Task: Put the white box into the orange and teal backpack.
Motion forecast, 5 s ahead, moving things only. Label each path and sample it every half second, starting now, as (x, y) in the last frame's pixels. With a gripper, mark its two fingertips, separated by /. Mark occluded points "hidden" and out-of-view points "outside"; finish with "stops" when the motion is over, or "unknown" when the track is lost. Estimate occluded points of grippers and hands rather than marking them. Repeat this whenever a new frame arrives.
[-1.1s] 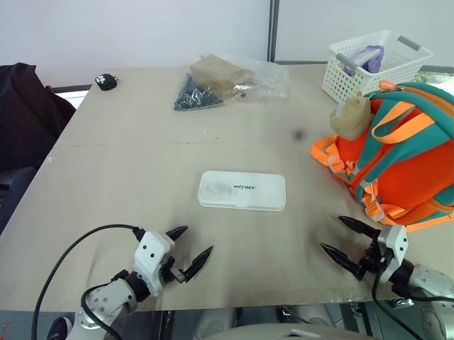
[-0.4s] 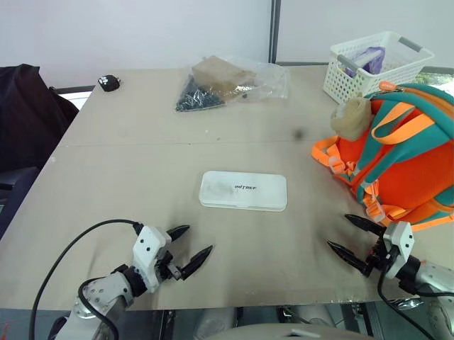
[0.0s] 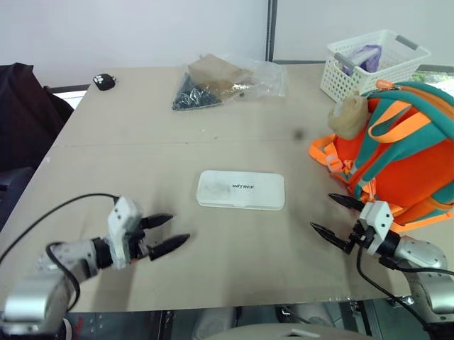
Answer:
white flat box: (243, 191) (243, 191) (243, 189) (244, 181) (248, 172) (248, 159) (230, 137) (216, 115) (255, 111) (279, 113) hidden
orange and teal backpack: (403, 154) (403, 154) (403, 154) (403, 154) (403, 154) (401, 151) (394, 136) (336, 125) (338, 127) (335, 128) (331, 129)
tan plush zipper charm: (351, 117) (351, 117) (351, 117) (351, 117) (351, 117) (349, 115) (337, 103) (284, 118) (286, 125) (289, 131) (284, 130)
left gripper: (174, 216)/(190, 234) (198, 190)/(202, 188) (215, 187)/(222, 185) (220, 183)/(227, 181) (225, 178)/(232, 176) (226, 168)/(232, 166) (212, 149)/(217, 146) (202, 130)/(206, 126) (243, 122)/(247, 125) (267, 112)/(272, 123) (260, 109)/(273, 124)
right gripper: (310, 222)/(328, 194) (308, 183)/(311, 178) (284, 188)/(287, 185) (310, 180)/(327, 177) (344, 170)/(381, 166) (360, 135)/(399, 134) (345, 96)/(359, 101) (314, 108)/(323, 112) (312, 113)/(321, 116) (311, 119)/(319, 122) (311, 124)/(318, 126)

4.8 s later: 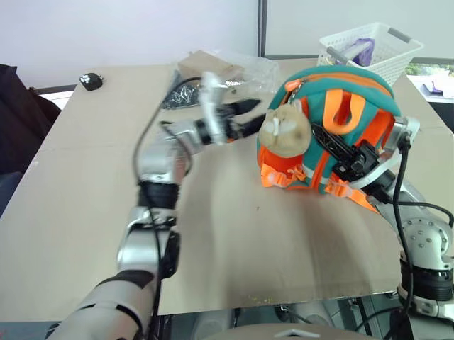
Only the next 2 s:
orange and teal backpack: (328, 128) (336, 130) (334, 130) (329, 131) (320, 134)
tan plush zipper charm: (285, 131) (282, 128) (286, 127) (272, 132) (240, 166)
left gripper: (260, 101)/(271, 115) (260, 121)/(276, 137) (273, 125)/(288, 137) (260, 132)/(265, 136) (231, 164)/(236, 169)

